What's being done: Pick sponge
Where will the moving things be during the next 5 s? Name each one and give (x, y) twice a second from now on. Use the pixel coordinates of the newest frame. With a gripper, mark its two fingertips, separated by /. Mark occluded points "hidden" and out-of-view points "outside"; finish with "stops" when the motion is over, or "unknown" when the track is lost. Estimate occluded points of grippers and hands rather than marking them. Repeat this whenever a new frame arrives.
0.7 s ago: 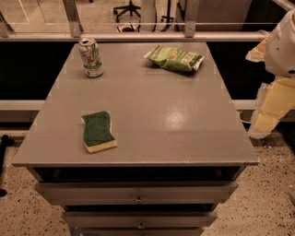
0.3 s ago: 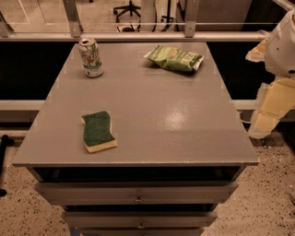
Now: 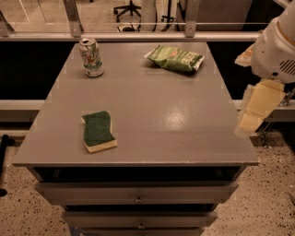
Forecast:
green and yellow sponge: (99, 132) (99, 132) (99, 132) (99, 132) (99, 132) (99, 132) (99, 132) (100, 129) (102, 127) (109, 118) (128, 98)
robot gripper with yellow fingers: (242, 134)/(236, 62) (182, 132)/(194, 67) (152, 134)/(171, 72) (136, 138)/(157, 79) (115, 144)/(139, 88) (91, 150)/(119, 98) (81, 154)/(110, 106) (84, 146)/(105, 114) (87, 142)/(103, 118) (96, 133)/(110, 112) (119, 112)/(132, 93)

